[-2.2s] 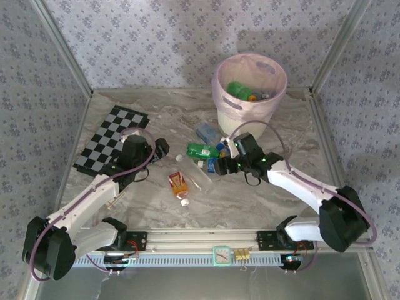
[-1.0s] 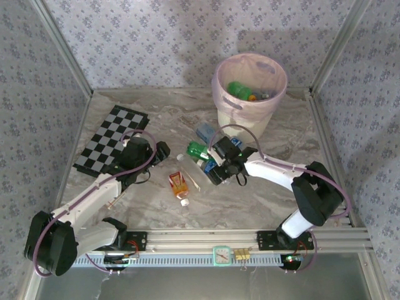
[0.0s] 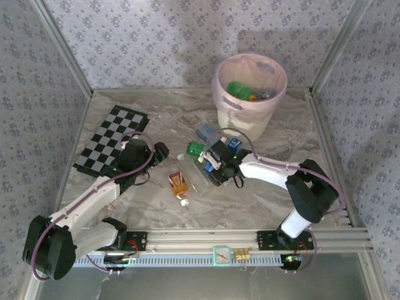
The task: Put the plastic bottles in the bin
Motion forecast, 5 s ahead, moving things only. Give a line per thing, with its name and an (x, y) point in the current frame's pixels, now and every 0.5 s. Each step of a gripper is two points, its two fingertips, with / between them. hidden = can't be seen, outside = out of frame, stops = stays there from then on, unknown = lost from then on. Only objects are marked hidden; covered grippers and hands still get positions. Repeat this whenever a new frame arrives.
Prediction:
blue-label water bottle with white cap: (214, 171) (218, 122) (226, 91) (238, 86) (250, 81) (255, 79) stops
blue-label water bottle with white cap: (238, 147) (239, 148) (239, 149) (239, 149) (239, 149) (239, 149) (239, 149) (235, 149) (231, 149) (228, 149) (228, 146)
robot's right gripper: (215, 178)/(224, 170) (209, 142)/(219, 135) (226, 80)/(239, 74) (251, 79)/(264, 75) (249, 80)/(271, 74) (242, 85)/(268, 80) (226, 146)/(246, 142) (228, 156)/(248, 147) (230, 159)/(247, 146) (229, 162)/(241, 150) (231, 159)/(240, 152)

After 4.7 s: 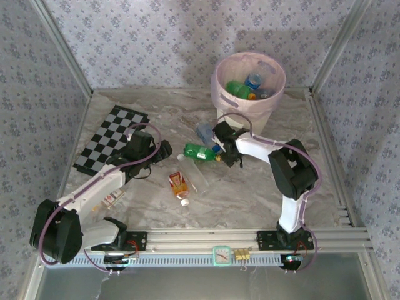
blue-label water bottle with white cap: (228, 149) (227, 144) (221, 104) (227, 91) (234, 79) hidden hidden hidden hidden (233, 97) (233, 97)
orange drink bottle with red label: (179, 187) (179, 187) (179, 187) (179, 187) (179, 187) (179, 187) (179, 187) (179, 187) (179, 187) (175, 181) (161, 159)
robot's left gripper: (148, 157)/(167, 148) (149, 156)/(167, 147) (147, 159)/(165, 150) (139, 164)/(158, 154) (137, 166)/(156, 157) (137, 167)/(157, 157) (144, 168)/(163, 160) (163, 188)/(184, 185) (167, 188)/(188, 185) (171, 185)/(184, 181) (155, 157)/(165, 149)
robot's right gripper: (231, 160)/(240, 152) (228, 152)/(237, 144) (215, 115)/(226, 108) (227, 72)/(239, 68) (230, 84)/(243, 82) (227, 82)/(250, 78) (234, 95)/(259, 90) (223, 137)/(245, 132) (218, 144)/(239, 139) (215, 146)/(236, 140) (195, 156)/(213, 146)

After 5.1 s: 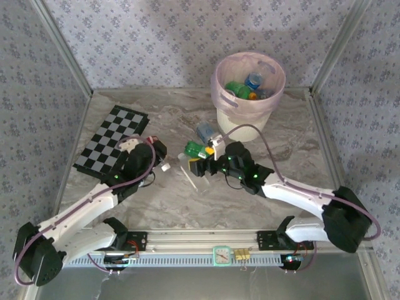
orange drink bottle with red label: (157, 152) (155, 148) (157, 151) (162, 147) (188, 113) (215, 91) (233, 92) (249, 94) stops
robot's left gripper: (151, 153)/(161, 145) (150, 151)/(158, 141) (152, 154)/(159, 145) (148, 157)/(159, 141) (123, 157)/(134, 140) (137, 171)/(150, 156) (144, 170)/(158, 155) (143, 169)/(157, 154) stops
robot's right gripper: (190, 161)/(205, 150) (162, 172)/(172, 163) (163, 168)/(169, 164) (164, 166)/(167, 163) (188, 139)/(193, 136) (239, 92)/(245, 90) (246, 88)/(253, 87) (246, 84)/(259, 83) (227, 114)/(241, 107) (192, 164)/(209, 152) (184, 175)/(200, 160)

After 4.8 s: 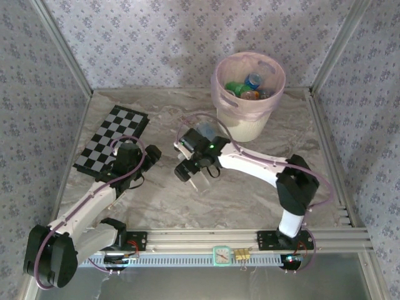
clear square bottle: (194, 173) (192, 174) (190, 172) (192, 137) (209, 116) (228, 100) (248, 84) (252, 81) stops
robot's left gripper: (142, 166)/(157, 152) (139, 165)/(153, 151) (138, 167)/(153, 152) (138, 167)/(152, 152) (140, 168)/(154, 154) (142, 168)/(157, 154) (142, 165)/(158, 152) (142, 164)/(158, 151) (136, 162)/(152, 148) (129, 161)/(144, 146) (128, 163)/(142, 148)
robot's right gripper: (182, 173)/(198, 158) (188, 184)/(202, 169) (189, 181)/(197, 173) (181, 146)/(189, 140) (207, 87)/(217, 81) (247, 64)/(261, 60) (247, 77)/(264, 73) (243, 71)/(269, 64) (209, 113)/(230, 100) (193, 147)/(210, 134) (189, 161)/(200, 145)

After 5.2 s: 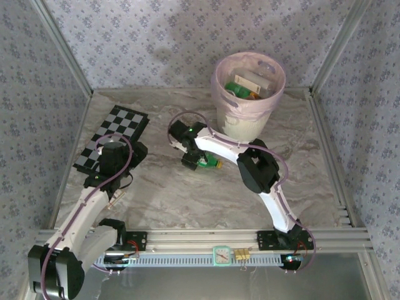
green bottle with yellow cap: (202, 157) (201, 158) (202, 158) (193, 148) (202, 119) (240, 73) (251, 69) (247, 79) (240, 87) stops
robot's left gripper: (127, 163)/(142, 148) (127, 164)/(142, 149) (127, 164)/(142, 149) (128, 165)/(142, 150) (136, 160)/(150, 147) (144, 158)/(158, 147) (143, 159)/(157, 147) (141, 160)/(156, 148) (136, 160)/(151, 147) (127, 160)/(141, 145) (130, 161)/(144, 147)
robot's right gripper: (194, 164)/(203, 148) (196, 164)/(203, 151) (197, 162)/(202, 153) (189, 153)/(194, 145) (195, 121)/(202, 114) (237, 70)/(248, 65) (246, 64)/(259, 61) (240, 71)/(260, 65) (222, 82)/(244, 71) (195, 128)/(212, 116) (192, 140)/(208, 128)

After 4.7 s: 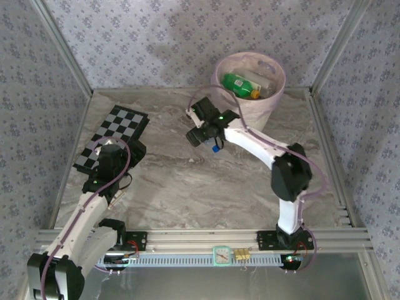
pale blue bottle with blue cap: (208, 136) (207, 136) (205, 135) (203, 134) (200, 134) (200, 98) (233, 71) (255, 67) (248, 69) (244, 68) (244, 68)
robot's left gripper: (126, 161)/(140, 146) (134, 159)/(148, 146) (135, 157)/(149, 145) (135, 158)/(149, 146) (135, 158)/(148, 146) (135, 160)/(149, 148) (136, 159)/(150, 147) (136, 159)/(149, 147) (134, 161)/(148, 148) (135, 161)/(149, 149) (127, 160)/(143, 148)
robot's right gripper: (193, 138)/(209, 126) (196, 139)/(211, 127) (198, 141)/(212, 131) (200, 140)/(208, 134) (193, 137)/(201, 132) (185, 102)/(194, 95) (229, 69)/(241, 63) (255, 66)/(266, 63) (246, 69)/(265, 65) (251, 69)/(277, 64) (256, 106)/(282, 103)

